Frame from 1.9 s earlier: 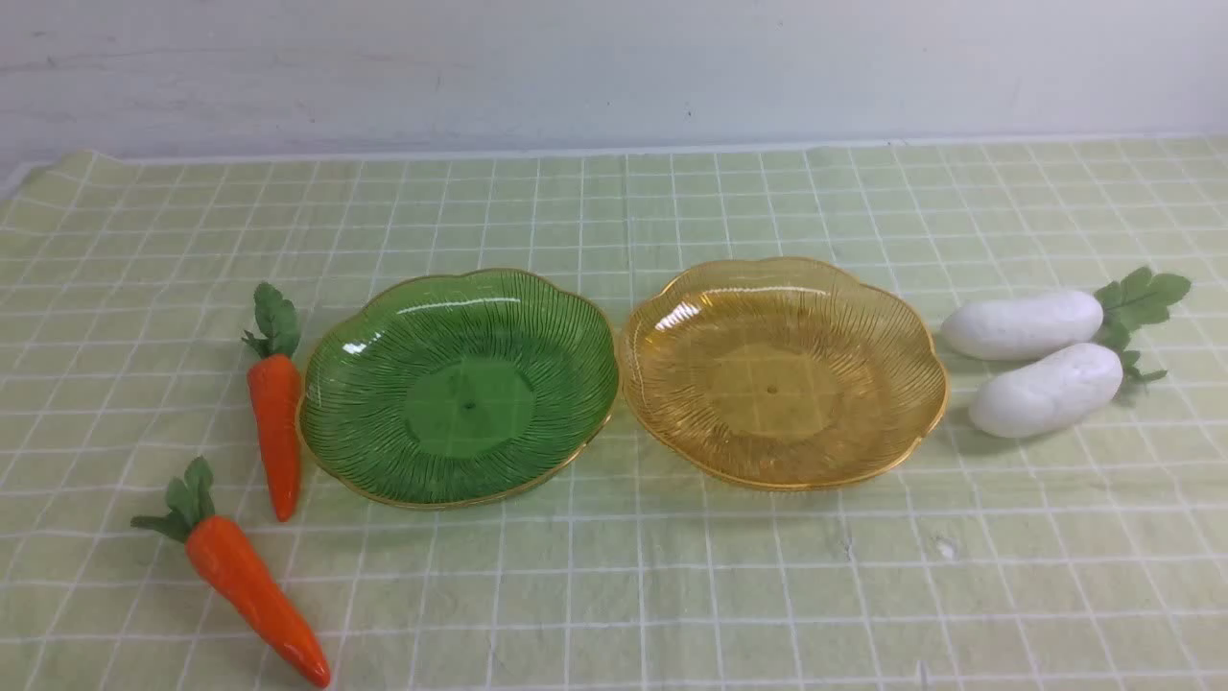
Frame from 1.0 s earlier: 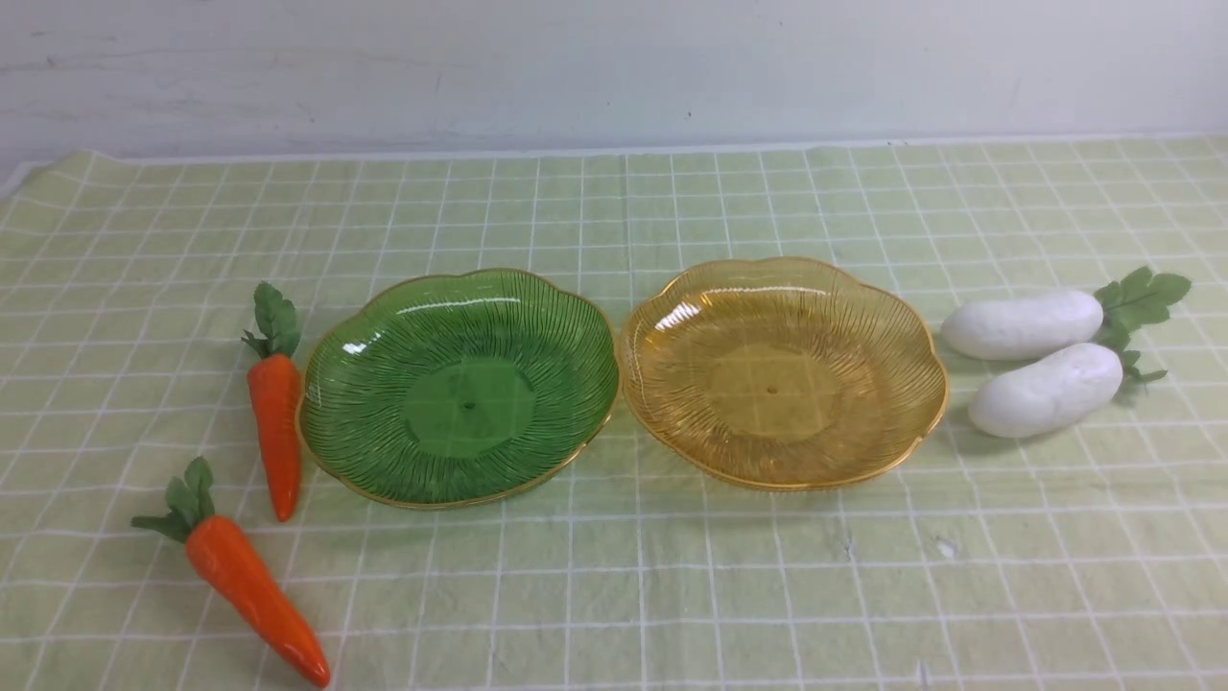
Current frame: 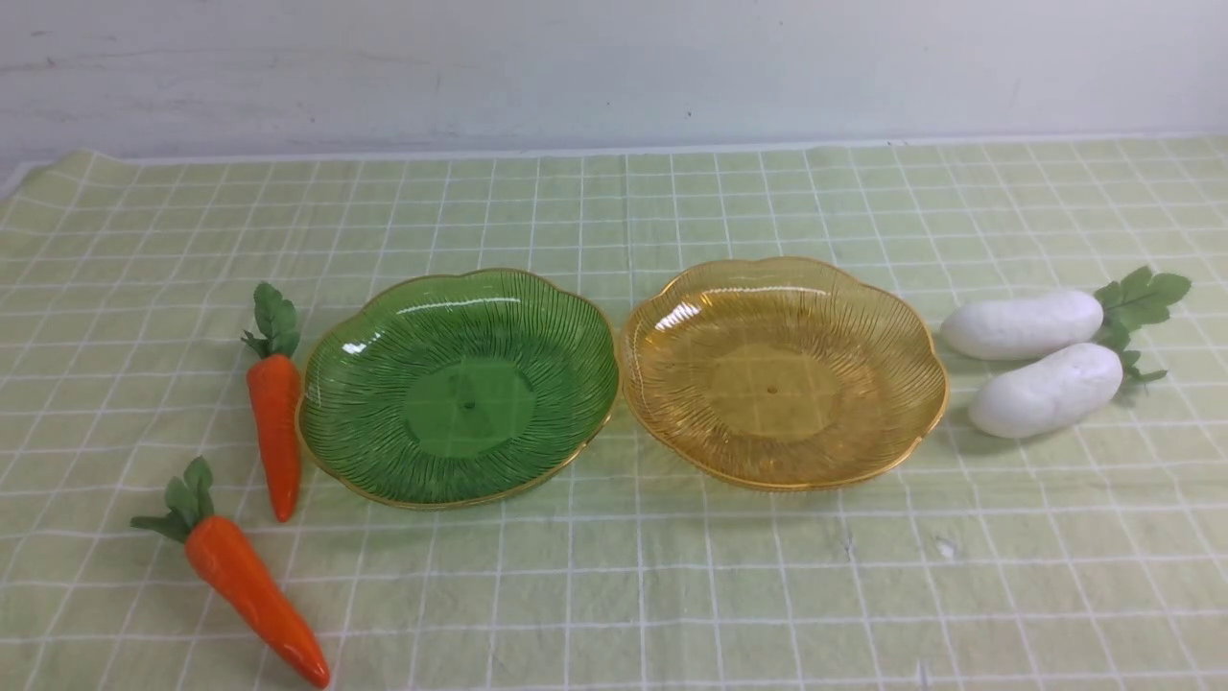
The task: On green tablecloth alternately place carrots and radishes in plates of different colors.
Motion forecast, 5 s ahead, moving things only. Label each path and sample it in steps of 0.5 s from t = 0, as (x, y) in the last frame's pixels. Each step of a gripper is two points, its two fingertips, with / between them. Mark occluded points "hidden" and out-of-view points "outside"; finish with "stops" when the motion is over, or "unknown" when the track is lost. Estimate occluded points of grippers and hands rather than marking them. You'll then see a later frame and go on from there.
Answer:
white radish: (1057, 388) (1057, 388) (1057, 388) (1057, 388) (1057, 388) (1077, 394) (1099, 395) (1065, 271) (827, 326) (791, 365) (795, 364)
white radish: (1055, 319) (1055, 319) (1055, 319) (1055, 319) (1055, 319) (1055, 319) (1049, 314) (1007, 290) stops
robot's left gripper: outside (173, 678)/(173, 678) (202, 667)/(202, 667) outside outside stops
robot's right gripper: outside outside outside (1221, 530)/outside (1064, 359)/(1143, 404) (1032, 373)/(1108, 419) (1050, 429)/(1118, 458) (1027, 316)/(1098, 323) (805, 367)/(867, 361) (903, 271)/(994, 303) (981, 245)/(1035, 313)

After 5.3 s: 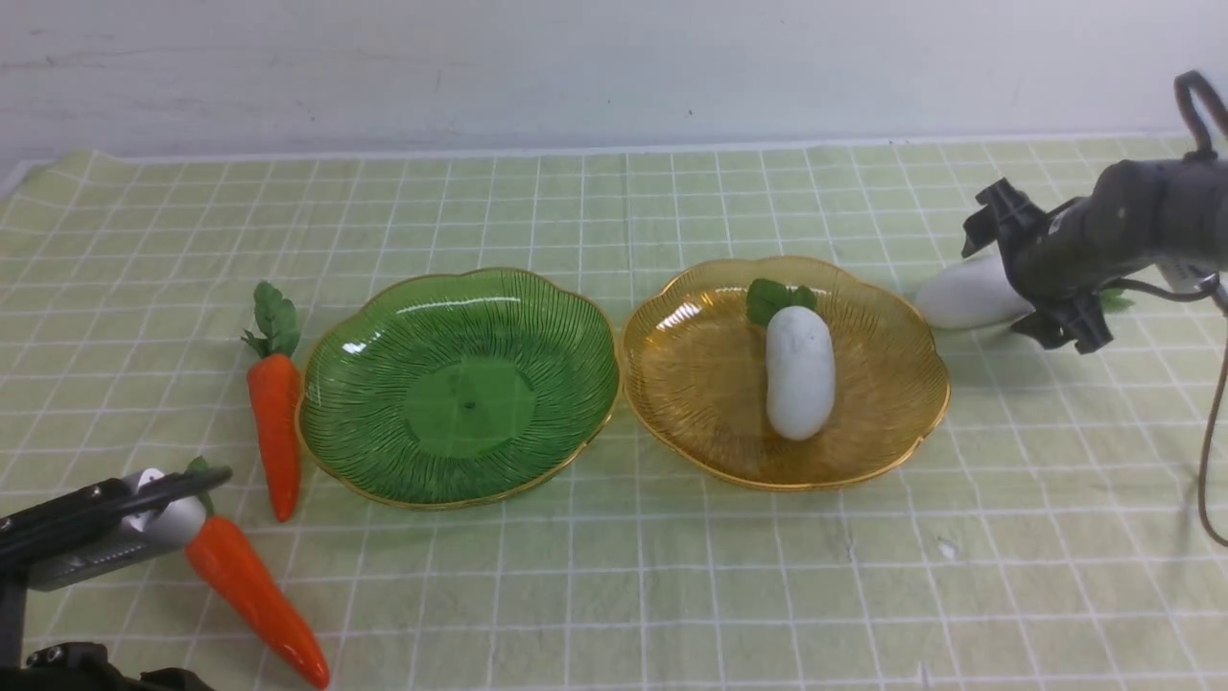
white radish: (798, 363) (792, 365) (792, 365) (787, 365) (767, 367) stops
white radish: (1011, 290) (1019, 290) (940, 300) (870, 322) (840, 374) stops
orange carrot: (236, 576) (236, 576) (236, 576) (236, 576) (236, 576) (236, 576) (241, 574) (225, 493) (268, 386) (390, 405) (393, 409)
robot's left gripper: outside outside outside outside (158, 682)/(240, 662) (189, 575)/(256, 536) (233, 584)/(293, 548) (195, 601)/(239, 587) (281, 355)/(323, 349) (343, 324)/(402, 319) (197, 360)/(258, 350)
robot's right gripper: (975, 262)/(1022, 328) (987, 279)/(1035, 324) (923, 212)/(998, 223) (842, 312)/(915, 308) (881, 297)/(955, 279) (1045, 346)/(1051, 344) (1113, 471)/(1113, 471) (1122, 468)/(1122, 468) (1078, 434)/(1079, 434) stops

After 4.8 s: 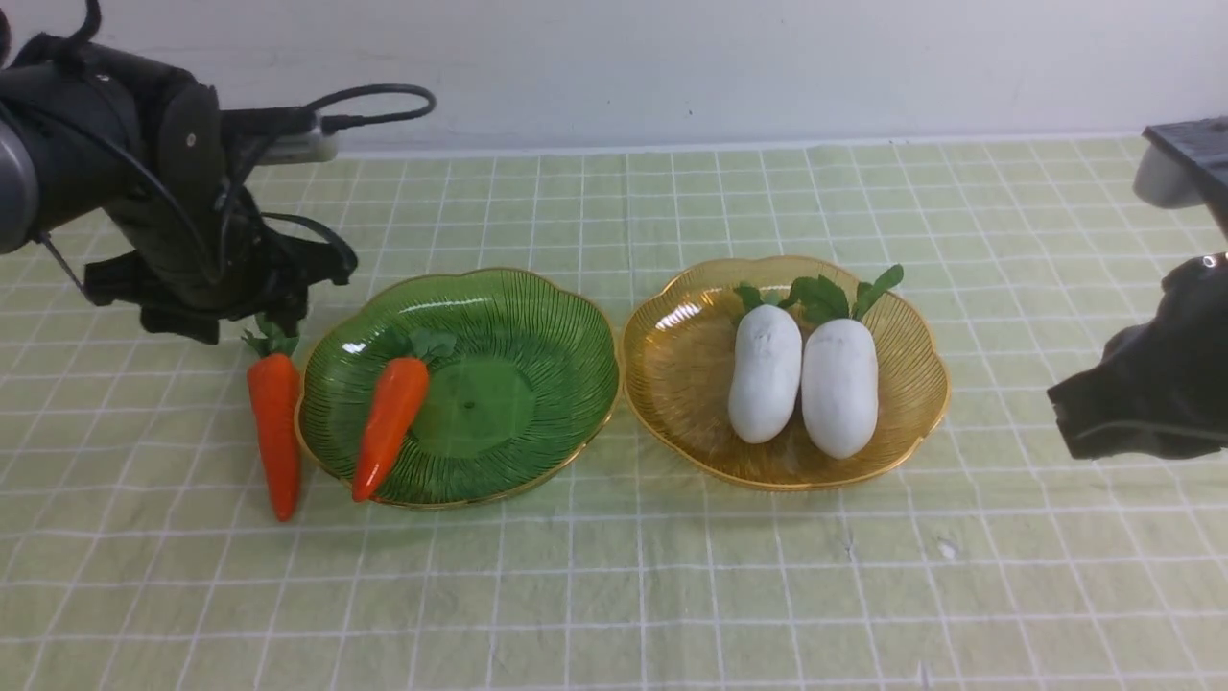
orange carrot: (274, 403) (274, 403) (270, 406) (193, 376) (322, 376) (462, 417) stops
robot's left gripper: (228, 329)/(292, 325) (229, 389)/(286, 373) (234, 393)/(289, 379) (185, 383)/(232, 378) (335, 341)/(380, 343) (370, 357)/(448, 361) (391, 375)/(417, 376) (404, 376)/(404, 376) (339, 265)/(339, 265) (223, 143)/(223, 143) outside
robot's right gripper: (1077, 434)/(1077, 434) (1076, 457)/(1076, 457) (1072, 478)/(1073, 478) (1072, 477)/(1072, 477) (1064, 461)/(1064, 461) outside outside outside outside outside outside

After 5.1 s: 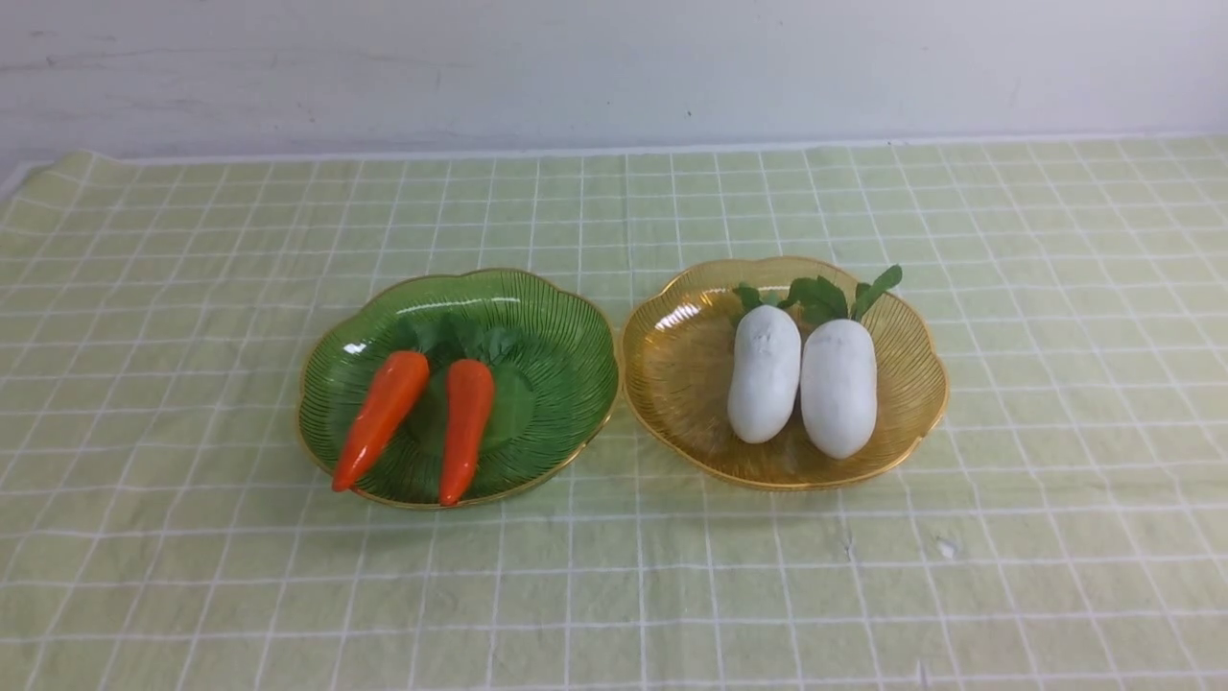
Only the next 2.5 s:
robot's left gripper: outside outside (119, 664)/(119, 664) outside outside outside

